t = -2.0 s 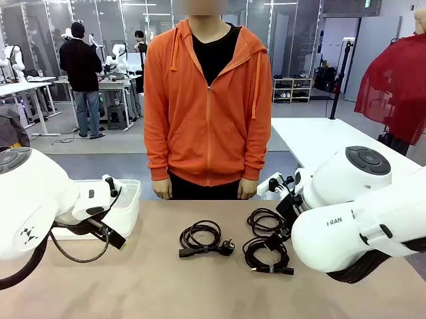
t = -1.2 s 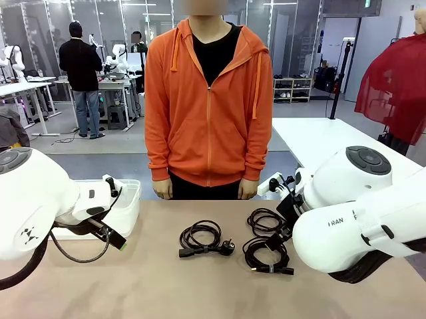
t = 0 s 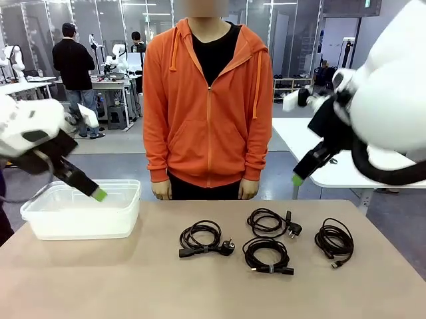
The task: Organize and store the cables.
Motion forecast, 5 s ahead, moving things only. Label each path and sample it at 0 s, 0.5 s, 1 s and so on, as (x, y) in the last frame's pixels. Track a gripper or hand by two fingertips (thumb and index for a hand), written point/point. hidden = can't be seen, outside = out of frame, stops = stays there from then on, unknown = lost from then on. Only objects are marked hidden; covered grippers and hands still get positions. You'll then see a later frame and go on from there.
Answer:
coiled black power cable: (272, 223) (272, 223) (272, 223) (272, 223) (272, 222) (271, 213) (266, 175) (265, 142) (272, 130) (282, 128) (292, 129)
hand on the left: (170, 197)/(166, 200) (170, 197)/(166, 200) (171, 197)/(167, 200) (173, 196)/(169, 198) (177, 193)/(173, 196) (186, 191)/(182, 194) (212, 188)/(207, 193) (241, 160)/(242, 168) (256, 130)/(260, 140) (274, 124)/(277, 134) (290, 126)/(293, 133)
hand on the right: (239, 197)/(243, 199) (239, 197)/(243, 199) (239, 198)/(243, 200) (241, 197)/(248, 200) (248, 198)/(260, 203) (254, 202)/(259, 205) (264, 158)/(268, 163) (264, 127)/(269, 134) (260, 118)/(267, 125) (269, 117)/(275, 124) (290, 118)/(292, 125)
robot's left gripper: (103, 199)/(83, 183) (55, 163)/(37, 143) outside outside outside outside (55, 177)/(50, 141) (135, 184)/(136, 153) (142, 187)/(142, 157) (168, 209)/(174, 180) (184, 218)/(191, 194)
robot's right gripper: (319, 165)/(295, 182) (365, 127)/(343, 144) outside/(413, 144) outside/(424, 165) stops

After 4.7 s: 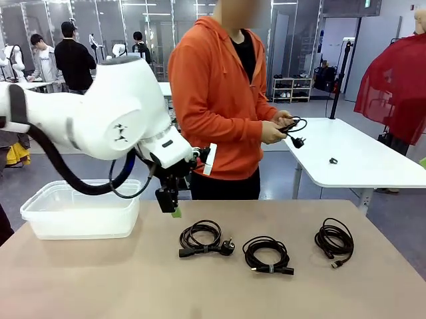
coiled black power cable: (205, 240) (205, 240) (205, 240) (205, 240) (205, 240) (205, 240) (205, 240) (206, 240) (207, 235) (196, 198) (141, 177)
coiled black power cable: (288, 129) (295, 128) (297, 127) (298, 126) (297, 128) (297, 123) (292, 118) (288, 120) (294, 120) (294, 119) (290, 117)
hand on the left: (282, 126)/(286, 136) (295, 126)/(298, 132) (303, 123)/(306, 130) (307, 120)/(310, 127) (305, 122)/(306, 129) (307, 114)/(307, 123) (301, 100)/(298, 111) (301, 114)/(299, 122) (307, 117)/(303, 125) (307, 115)/(303, 125) (300, 114)/(297, 122)
hand on the right: (276, 118)/(280, 124) (300, 118)/(300, 126) (310, 120)/(305, 127) (314, 121)/(311, 129) (310, 121)/(307, 130) (309, 115)/(303, 126) (312, 119)/(300, 126) (300, 113)/(301, 123) (307, 113)/(306, 123) (307, 111)/(304, 121) (306, 109)/(300, 119)
robot's left gripper: (176, 214)/(183, 187) (190, 223)/(195, 201) (200, 237)/(201, 217) (203, 248)/(203, 227) (204, 254)/(204, 234) (203, 258)/(203, 239) (204, 256)/(204, 252) (206, 253)/(206, 251) (206, 251)/(207, 248) (196, 210)/(197, 206) (145, 186)/(148, 183)

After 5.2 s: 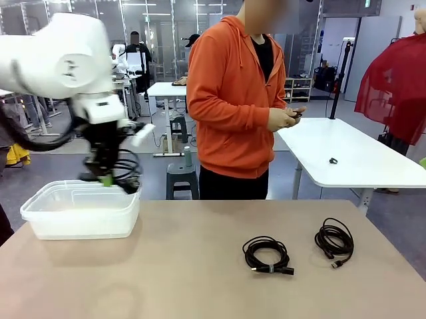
coiled black power cable: (115, 171) (89, 177) (65, 179) (53, 170) (55, 174) (63, 185) (70, 196) (71, 207) (71, 212) stops
coiled black power cable: (288, 116) (288, 112) (287, 110) (284, 111) (283, 107) (281, 110) (279, 113) (285, 118) (290, 119) (291, 120) (294, 123)
hand on the left: (296, 114)/(295, 122) (293, 107)/(293, 118) (289, 102)/(291, 115) (279, 104)/(286, 117) (275, 99)/(284, 115) (275, 102)/(282, 117) (275, 104)/(280, 119) (286, 112)/(288, 124) (294, 115)/(294, 124) (300, 119)/(296, 125) (314, 136)/(310, 141)
hand on the right: (306, 108)/(299, 119) (301, 103)/(297, 116) (296, 99)/(295, 114) (292, 101)/(291, 114) (296, 92)/(287, 100) (290, 95)/(285, 106) (284, 98)/(283, 112) (288, 109)/(290, 119) (299, 113)/(296, 121) (302, 116)/(298, 123) (301, 120)/(300, 126)
robot's left gripper: (106, 185)/(109, 181) (54, 194)/(57, 190) (58, 196)/(61, 192) (42, 182)/(46, 179) (49, 185)/(52, 182) (63, 195)/(65, 193) (67, 207)/(69, 205) (64, 211)/(72, 201) (63, 208)/(72, 197) stops

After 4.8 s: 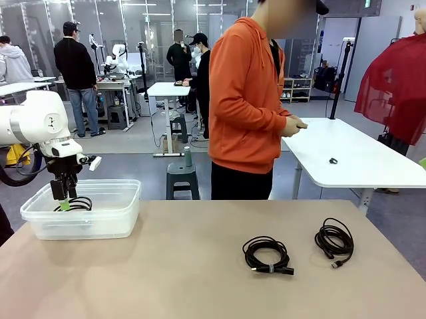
coiled black power cable: (292, 122) (298, 124) (304, 123) (310, 123) (317, 128) (324, 123) (315, 122) (294, 125) (280, 128) (270, 128) (267, 128)
hand on the left: (306, 126)/(299, 130) (327, 152)/(326, 156) (322, 139)/(323, 144) (317, 125)/(321, 131) (318, 122)/(323, 129) (309, 134)/(307, 139) (301, 133)/(296, 137) (295, 122)/(292, 125) (287, 116)/(285, 122) (283, 112)/(284, 119) (285, 119)/(282, 124)
hand on the right: (300, 120)/(299, 126) (302, 120)/(302, 126) (306, 118)/(307, 124) (311, 115)/(312, 122) (317, 116)/(317, 123) (327, 114)/(322, 120) (318, 113)/(312, 119) (296, 113)/(293, 120) (281, 113)/(280, 121) (280, 111)/(281, 119) (282, 115)/(286, 121)
robot's left gripper: (64, 208)/(73, 197) (64, 208)/(73, 197) (64, 207)/(73, 196) (64, 170)/(70, 159) (78, 137)/(72, 129) (60, 147)/(52, 128) (50, 149)/(43, 127) stops

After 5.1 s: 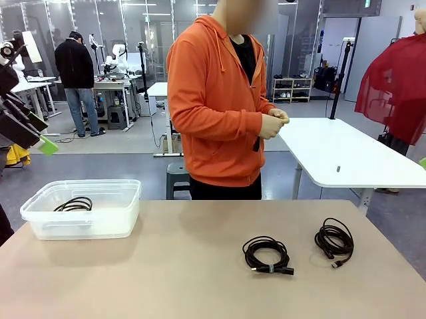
coiled black power cable: (267, 128) (268, 131) (269, 131) (271, 132) (273, 134) (275, 137) (277, 139) stops
hand on the left: (286, 121)/(281, 126) (278, 126)/(281, 133) (279, 123)/(281, 132) (278, 125)/(283, 133) (280, 130)/(284, 135) (284, 133)/(287, 139) (287, 136)/(290, 143) (289, 134)/(293, 141) (291, 129)/(293, 138) stops
hand on the right: (283, 116)/(288, 121) (276, 119)/(280, 126) (278, 121)/(282, 128) (279, 123)/(284, 130) (278, 124)/(287, 132) (279, 125)/(288, 134) (281, 126)/(288, 135) (284, 126)/(291, 136) (287, 127)/(294, 137) (290, 129)/(295, 141) (290, 132)/(293, 144)

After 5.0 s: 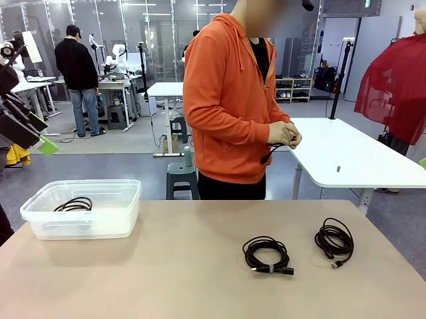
coiled black power cable: (278, 140) (278, 140) (279, 142) (270, 151) (247, 183) (224, 216) (214, 231) stops
hand on the left: (291, 128)/(294, 138) (294, 135)/(294, 142) (295, 134)/(295, 142) (280, 144)/(280, 154) (251, 180)/(251, 190) (222, 217)/(221, 227) (209, 234)/(207, 244) (214, 224)/(212, 234) (239, 182)/(236, 189) (235, 181)/(232, 188) (217, 185)/(214, 190)
hand on the right: (290, 132)/(293, 144) (292, 134)/(293, 145) (293, 135)/(294, 146) (284, 138)/(287, 152) (274, 151)/(279, 163) (264, 163)/(271, 174) (258, 169)/(265, 177) (257, 169)/(261, 176) (261, 169)/(264, 176) (267, 173)/(271, 180) (280, 185)/(283, 191)
robot's left gripper: (52, 150)/(44, 128) (52, 150)/(44, 128) (52, 150)/(44, 128) (52, 150)/(44, 128) (52, 150)/(44, 128) (52, 150)/(44, 128) (52, 150)/(44, 128) (52, 150)/(44, 128) (52, 150)/(45, 128) (52, 150)/(45, 128) (56, 159)/(57, 132)

